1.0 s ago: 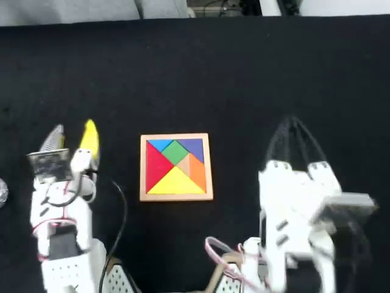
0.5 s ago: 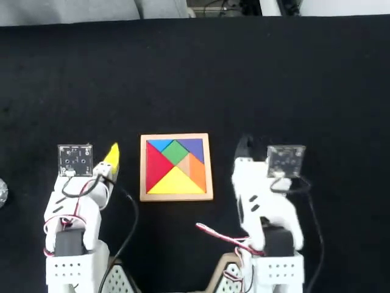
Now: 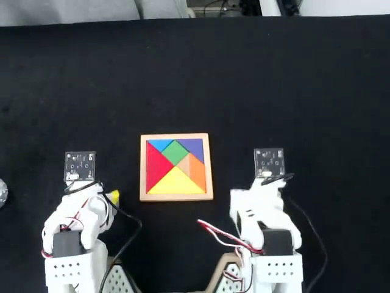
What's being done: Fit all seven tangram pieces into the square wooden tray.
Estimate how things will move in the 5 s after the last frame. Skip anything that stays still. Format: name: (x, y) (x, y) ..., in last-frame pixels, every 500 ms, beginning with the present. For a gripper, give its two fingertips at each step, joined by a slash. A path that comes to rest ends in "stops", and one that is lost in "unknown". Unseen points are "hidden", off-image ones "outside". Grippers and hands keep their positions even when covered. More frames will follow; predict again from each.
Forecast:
right gripper: (239, 181)/(244, 180) (241, 195)/(245, 193) stops

